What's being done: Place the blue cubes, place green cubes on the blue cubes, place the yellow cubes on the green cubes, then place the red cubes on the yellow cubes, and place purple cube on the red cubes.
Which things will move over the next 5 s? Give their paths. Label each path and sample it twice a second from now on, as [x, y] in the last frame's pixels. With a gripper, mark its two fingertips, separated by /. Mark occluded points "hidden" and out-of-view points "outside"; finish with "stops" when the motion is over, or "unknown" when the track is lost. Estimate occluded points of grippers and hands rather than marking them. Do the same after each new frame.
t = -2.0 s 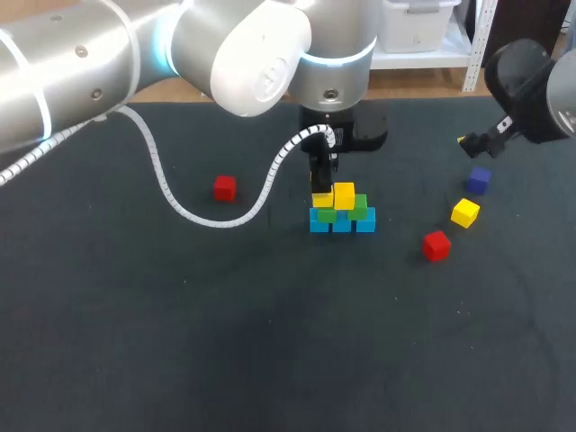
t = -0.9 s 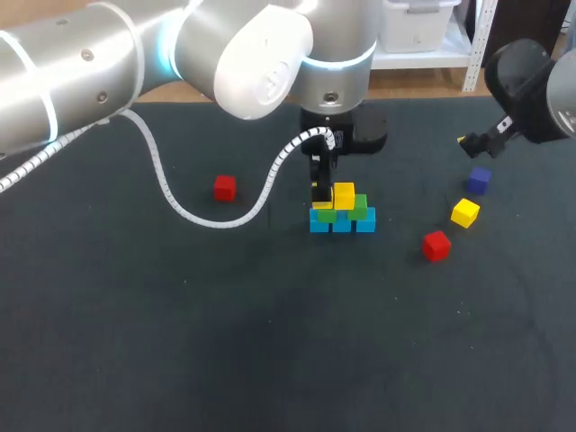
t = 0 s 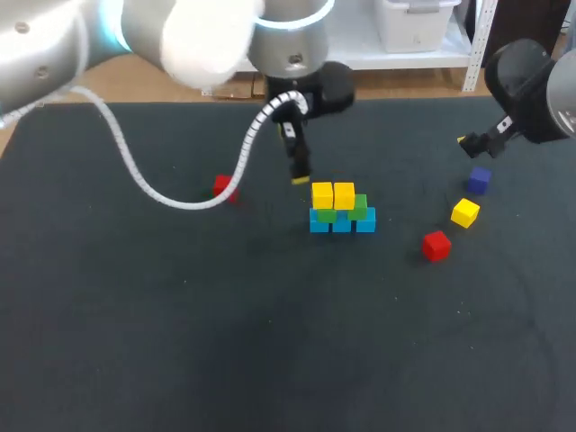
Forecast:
robot's left gripper: [289, 136]/[301, 179] [221, 108]/[249, 149] [157, 93]/[199, 128] [120, 88]/[168, 120] [108, 103]/[158, 130] [104, 101]/[154, 128] stops
robot's right gripper: [467, 143]/[509, 104] [467, 143]/[509, 104] [467, 143]/[509, 104] [467, 143]/[509, 104] [467, 143]/[509, 104] [466, 147]/[507, 108] [465, 178]/[501, 137] [471, 210]/[504, 170] [464, 221]/[495, 187] [454, 222]/[477, 194] [457, 219]/[471, 203]

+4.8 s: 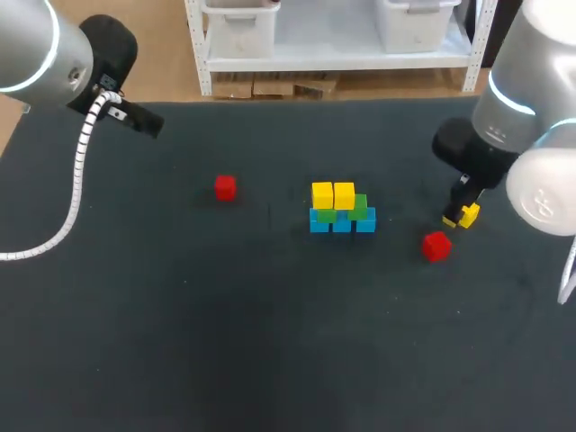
yellow cube: [465, 213] [459, 206] [454, 198] [432, 180] [404, 176] [384, 179] [375, 184] [369, 188] [364, 193] stops
robot's right gripper: [451, 224]/[473, 197] [462, 222]/[473, 207] [453, 205]/[458, 192] [434, 186]/[434, 170] [409, 185]/[406, 169] [385, 187]/[382, 171] [375, 195]/[372, 180] [369, 196]/[366, 181] stops

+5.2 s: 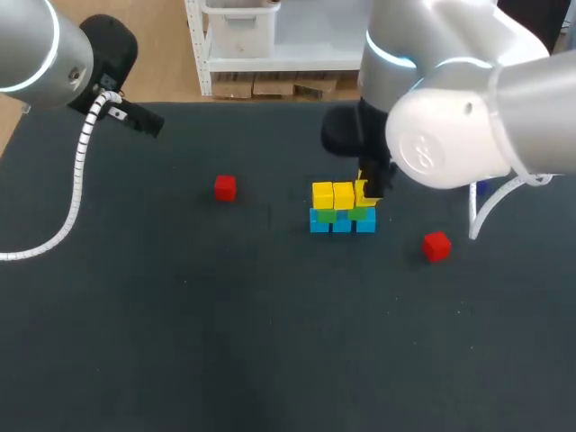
robot's right gripper: [368, 200]/[365, 185] [368, 202]/[365, 187] [367, 202]/[365, 187] [368, 205]/[364, 185] [369, 202]/[366, 184] [367, 201]/[365, 185] [368, 206]/[364, 179] [390, 201]/[390, 159] [433, 222]/[421, 175] [462, 262]/[439, 214] [453, 266]/[429, 227]

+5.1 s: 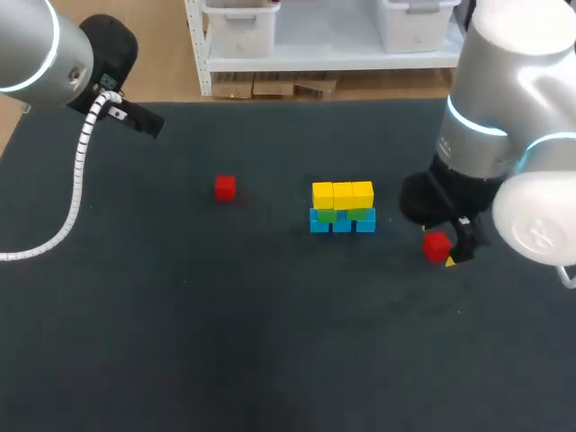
red cube: [436, 246] [438, 248] [451, 219] [460, 160] [424, 161] [388, 162] [369, 168] [360, 177] [358, 179] [356, 181] [355, 183]
robot's right gripper: [452, 263]/[430, 228] [444, 248]/[436, 234] [454, 222]/[449, 208] [468, 162]/[464, 147] [417, 149]/[416, 133] [388, 155]/[387, 141] [373, 168]/[372, 154] [363, 178]/[361, 165] [362, 178]/[359, 165] stops

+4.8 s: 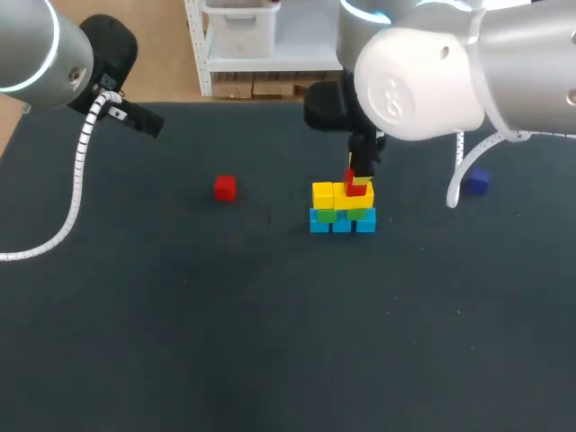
robot's left gripper: [104, 101]/[154, 128] [104, 101]/[154, 128] [104, 101]/[154, 128] [104, 101]/[154, 128] [104, 101]/[154, 128] [104, 101]/[154, 128] [104, 101]/[154, 128] [104, 101]/[154, 128] [104, 101]/[154, 128] [105, 102]/[154, 129] [163, 125]/[194, 164]
robot's right gripper: [360, 181]/[357, 168] [359, 183]/[357, 170] [360, 184]/[356, 167] [360, 182]/[357, 167] [359, 180]/[356, 167] [376, 150]/[380, 113] [426, 119]/[444, 77] [485, 102]/[514, 61] [504, 100]/[537, 59] stops

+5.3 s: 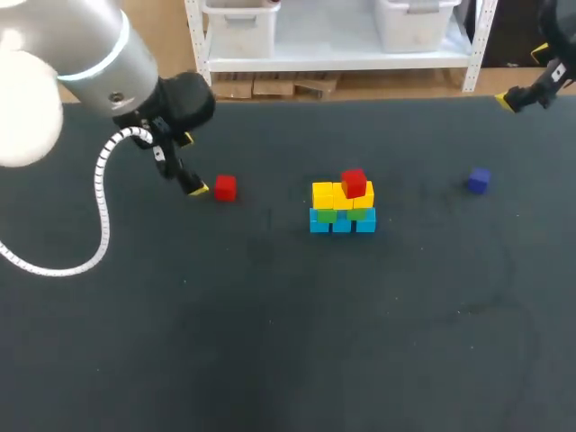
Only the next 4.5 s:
red cube: [225, 188] [225, 188] [225, 188] [225, 188] [226, 189] [226, 189] [226, 189] [224, 192] [226, 186] [251, 154]
robot's left gripper: [183, 143]/[198, 186] [219, 158]/[208, 202] [232, 157]/[210, 195] [234, 166]/[216, 197] [227, 190]/[219, 203] [232, 172]/[219, 201] [230, 173]/[224, 208] [226, 178]/[221, 203] [225, 177]/[223, 189] [248, 144]/[247, 157]

